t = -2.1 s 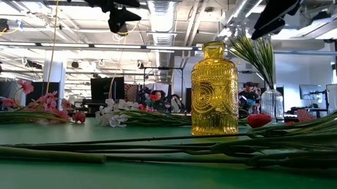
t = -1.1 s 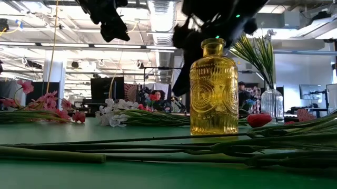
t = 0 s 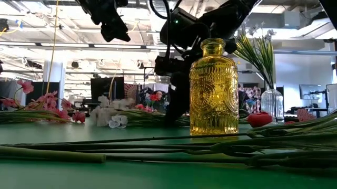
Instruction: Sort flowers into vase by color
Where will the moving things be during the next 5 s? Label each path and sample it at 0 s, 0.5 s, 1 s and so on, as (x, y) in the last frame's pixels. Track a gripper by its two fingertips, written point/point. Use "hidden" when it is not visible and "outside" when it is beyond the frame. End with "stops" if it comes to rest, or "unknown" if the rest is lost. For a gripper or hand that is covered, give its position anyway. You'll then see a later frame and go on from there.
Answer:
white flower bunch: (140, 114) (133, 102) (140, 58) (180, 30) (209, 2) (200, 3) (199, 5) (200, 6) (195, 9) (184, 12) (184, 12)
robot's left gripper: (129, 40)/(127, 32) (129, 40)/(127, 32) (130, 32)/(129, 24) outside outside outside outside outside outside outside outside
robot's right gripper: (164, 122)/(166, 121) (153, 100)/(154, 100) (151, 58)/(152, 59) (186, 26)/(186, 27) outside outside outside outside outside outside/(178, 13) outside/(178, 14)

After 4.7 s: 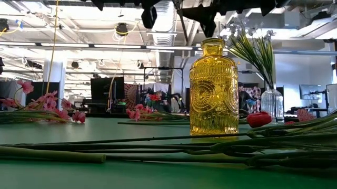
white flower bunch: (179, 13) (188, 12) (197, 11) (206, 9) (249, 5) (263, 13) (277, 19) (284, 26) (285, 30) (281, 35) (276, 40)
robot's left gripper: outside outside outside (157, 4)/outside (151, 19)/(153, 8) (152, 22)/(155, 11) (151, 25)/(154, 14) stops
robot's right gripper: outside/(178, 13) (179, 1)/(178, 12) (178, 8)/(178, 9) outside outside (260, 18)/(260, 19) (272, 33)/(273, 34) (278, 45)/(279, 45) (279, 46)/(280, 46) (273, 49)/(274, 49) (269, 54)/(270, 54)

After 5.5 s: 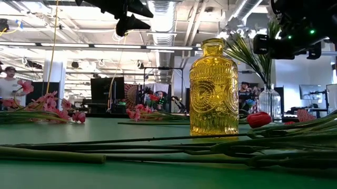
white flower bunch: (272, 45) (266, 54) (261, 59) (256, 63) (255, 62) (254, 62) (257, 59) (265, 59) (271, 59) stops
robot's right gripper: (266, 57)/(267, 57) (260, 68)/(261, 68) (258, 75)/(259, 75) (257, 77)/(258, 77) (251, 74)/(258, 71) (248, 75)/(255, 66) (259, 67)/(261, 54) (253, 59)/(256, 46) (248, 49)/(254, 37) (243, 30)/(250, 20) (243, 23)/(250, 12)

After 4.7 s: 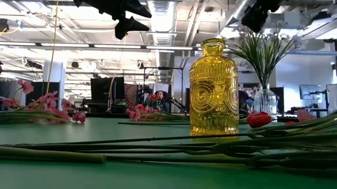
red tulip: (205, 121) (205, 121) (205, 121) (205, 121) (205, 121) (205, 121) (205, 121) (201, 121) (204, 61) hidden hidden
robot's left gripper: (149, 29)/(151, 18) (149, 29)/(151, 17) (149, 29)/(151, 18) (149, 29)/(151, 17) (162, 10)/outside (171, 85)/(170, 81) (169, 122)/(166, 124) (159, 129)/(158, 129) (169, 70)/(169, 70) (168, 8)/(168, 8) outside
robot's right gripper: (242, 24)/(249, 14) (247, 19)/(255, 10) (255, 1)/(267, 2) outside outside outside outside outside outside outside outside

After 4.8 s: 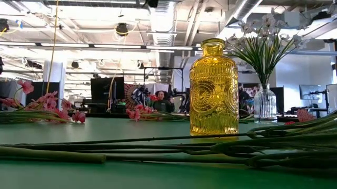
yellow glass vase: (214, 90) (214, 90) (214, 90) (214, 90) (214, 90) (214, 90) (213, 90) (209, 90) stops
red tulip: hidden hidden hidden hidden hidden hidden (217, 8) (210, 12) (212, 19) (203, 23) (196, 26)
robot's left gripper: outside outside outside outside outside (182, 3)/outside (165, 30)/(162, 18) (158, 32)/(155, 21) (151, 30)/(148, 19) (136, 26)/(132, 16) (118, 24)/(112, 12)
robot's right gripper: outside outside outside outside outside outside outside outside outside outside/(191, 4) outside

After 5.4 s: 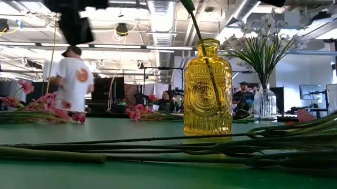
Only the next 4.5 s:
red flower with thick stem: (47, 154) (47, 154) (48, 155) (44, 139) (16, 57) (5, 11) hidden hidden hidden hidden
pink flower bunch: (37, 108) (38, 108) (39, 109) (41, 109) (44, 109) stops
robot's left gripper: (80, 40)/(75, 27) outside outside outside outside outside outside outside outside outside
robot's right gripper: outside outside outside outside outside/(282, 9) outside/(281, 6) outside outside outside (187, 3)/outside

